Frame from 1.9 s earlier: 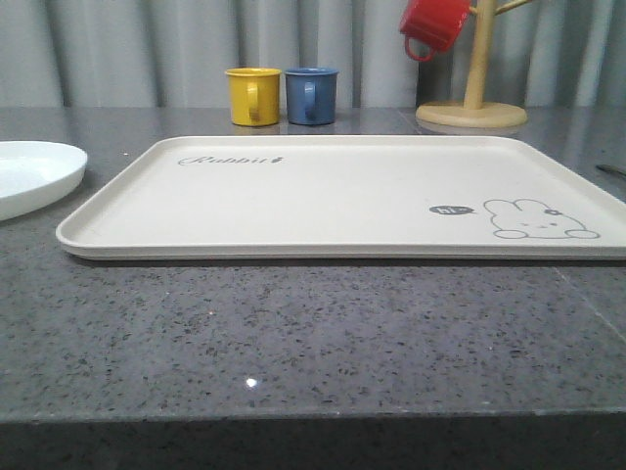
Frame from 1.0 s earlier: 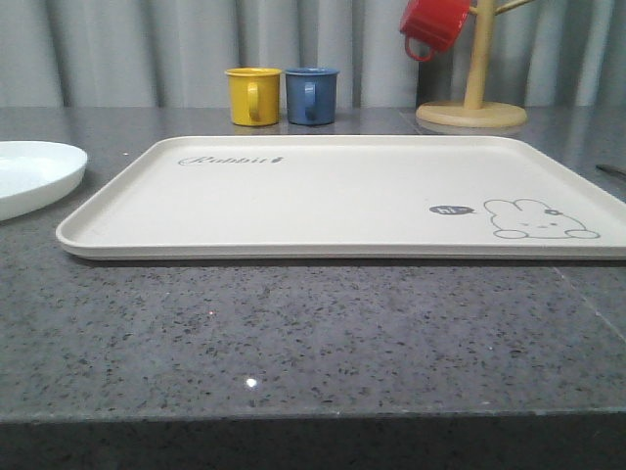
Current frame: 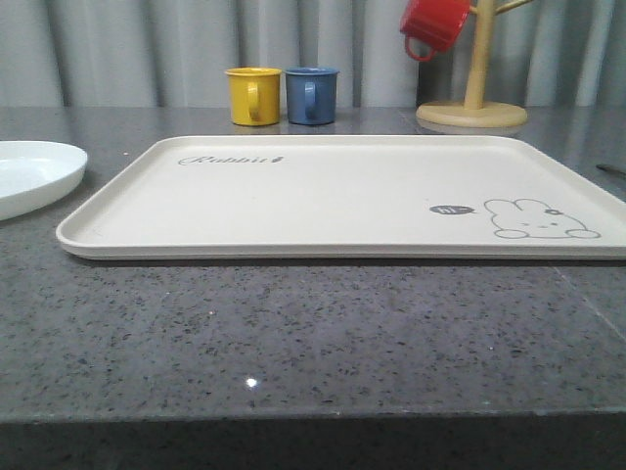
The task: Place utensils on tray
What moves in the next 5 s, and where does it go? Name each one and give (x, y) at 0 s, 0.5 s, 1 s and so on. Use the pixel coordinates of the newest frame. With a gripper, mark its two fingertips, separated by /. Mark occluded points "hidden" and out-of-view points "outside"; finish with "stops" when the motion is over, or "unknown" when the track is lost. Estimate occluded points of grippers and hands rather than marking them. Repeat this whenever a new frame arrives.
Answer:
white plate: (37, 176) (37, 176) (37, 176) (37, 176) (37, 176) (37, 176) (47, 148) (160, 118) (226, 160) (256, 191) (256, 191)
robot's left gripper: outside outside outside outside outside outside outside (65, 68)/(66, 67) (174, 144)/(176, 144) (144, 91)/(184, 77) outside

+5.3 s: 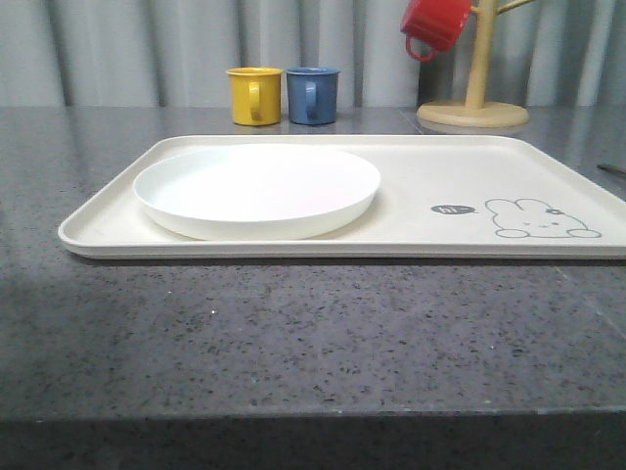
metal fork: (612, 171) (612, 171) (612, 171) (612, 171) (612, 171) (611, 172) (596, 131) (542, 112) (457, 185) (450, 197) (450, 198)
robot's right gripper: outside outside outside outside outside outside outside (484, 73)/(492, 74) (453, 163)/(462, 163) (429, 173)/(463, 175) (573, 33)/(620, 24)

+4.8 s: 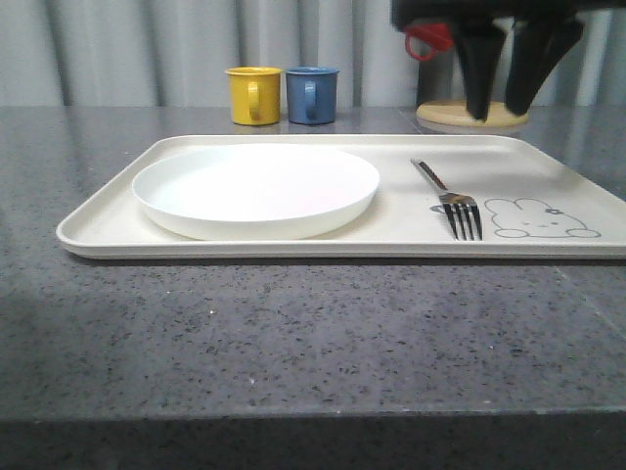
metal chopsticks: hidden hidden hidden hidden hidden hidden (579, 133) (494, 200) stops
robot's right gripper: (486, 109)/(525, 105) outside outside outside outside outside (574, 125)/(592, 128) (496, 186)/(513, 190) (559, 123)/(601, 123) outside outside

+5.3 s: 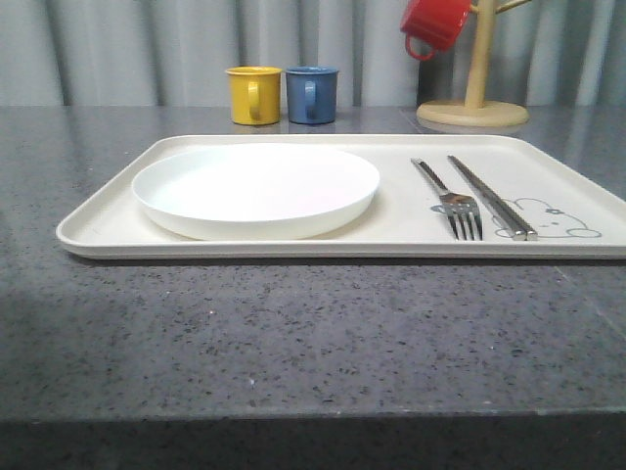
metal spoon: hidden hidden hidden hidden (553, 176) (556, 193) stops
robot's right gripper: outside outside outside (570, 111)/(578, 112) (539, 169)/(554, 172) (538, 117)/(577, 122) outside outside outside outside outside

